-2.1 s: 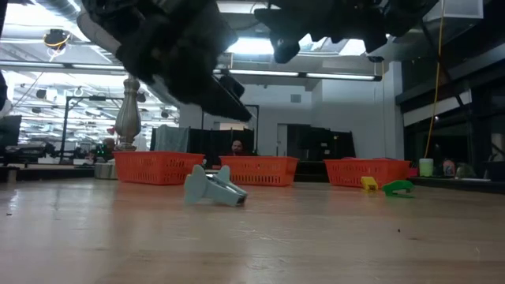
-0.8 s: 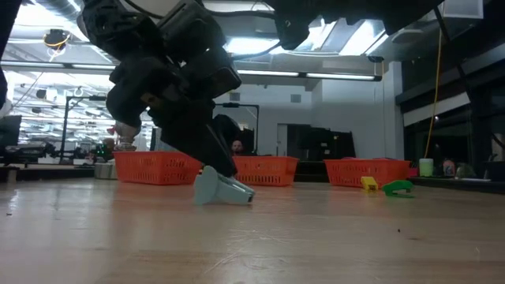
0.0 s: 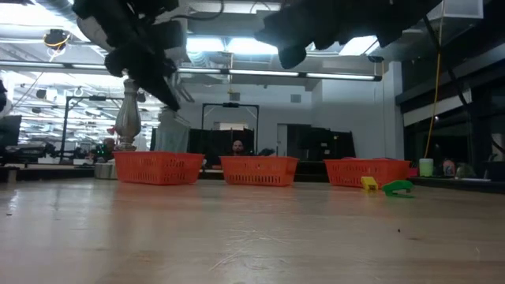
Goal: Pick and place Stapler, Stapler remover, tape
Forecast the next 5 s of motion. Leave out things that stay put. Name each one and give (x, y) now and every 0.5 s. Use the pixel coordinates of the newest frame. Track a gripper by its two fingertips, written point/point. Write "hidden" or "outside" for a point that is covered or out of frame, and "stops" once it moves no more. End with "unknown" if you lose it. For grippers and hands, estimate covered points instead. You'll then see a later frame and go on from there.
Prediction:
robot's left gripper: (178, 110)/(178, 110) (162, 119)/(162, 119) (166, 117)/(166, 118) (166, 108)/(165, 107) (154, 70)/(152, 68) (146, 70)/(143, 67) (137, 72)/(133, 69) (133, 81)/(129, 79) (133, 92)/(129, 91) stops
robot's right gripper: (266, 22)/(257, 35) (262, 58)/(257, 66) (266, 76)/(262, 83) (273, 88)/(269, 95) (270, 83)/(266, 90) (274, 89)/(271, 98) (277, 101)/(275, 108) (280, 105)/(279, 114) (325, 138)/(331, 149) (354, 144)/(363, 150) (354, 164)/(370, 168)

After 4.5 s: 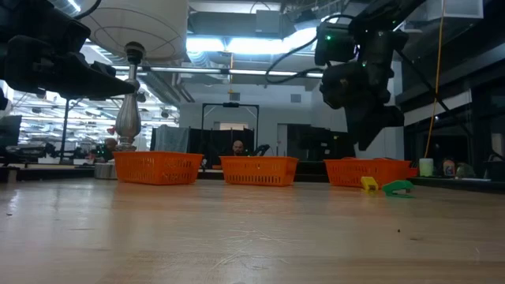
small yellow stapler: (369, 183) (374, 184) (378, 185) (372, 184) (294, 136) hidden hidden hidden hidden hidden hidden
green stapler: (398, 189) (398, 189) (398, 189) (398, 189) (398, 189) (398, 189) (398, 189) (398, 189) (398, 189) (393, 188) (387, 188)
robot's right gripper: (355, 143)/(364, 149) (354, 162)/(369, 166) (371, 192)/(388, 191) (369, 188)/(374, 188) (289, 139)/(293, 141) (268, 121)/(274, 124) (283, 133)/(289, 136) (311, 142)/(324, 147) (365, 150)/(374, 150) (393, 195)/(407, 193) (395, 196)/(400, 196)

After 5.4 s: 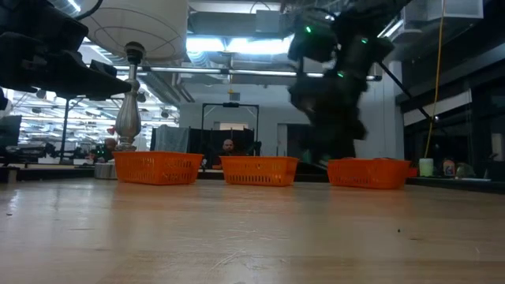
green stapler: (313, 154) (249, 105) (252, 152) (247, 182) (247, 182) (247, 182) (247, 182) (244, 182) (242, 182) stops
robot's right gripper: (320, 165)/(324, 168) (247, 106)/(251, 109) (248, 106)/(253, 109) (250, 110)/(260, 116) (253, 145)/(250, 144) (240, 173)/(233, 169) (245, 182)/(241, 179) (242, 179)/(242, 179) (243, 180)/(241, 179) (235, 172)/(231, 170) (229, 182)/(225, 179)

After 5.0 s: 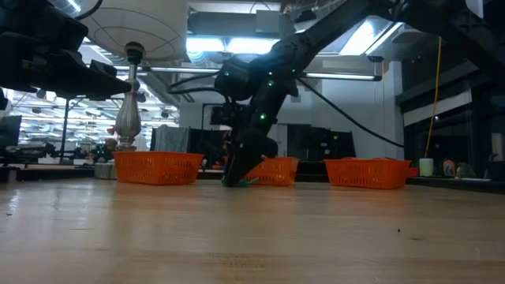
green stapler: (238, 182) (242, 182) (240, 148) (260, 136) hidden hidden hidden hidden hidden hidden hidden
robot's right gripper: (229, 182)/(225, 179) (235, 185)/(234, 184) (235, 148)/(234, 149) (251, 134)/(251, 135) (261, 139)/(265, 142) (269, 139)/(271, 146) (307, 120)/(302, 130) (372, 100)/(360, 116) (395, 86)/(378, 101) (414, 81)/(393, 92) (402, 74)/(388, 85)

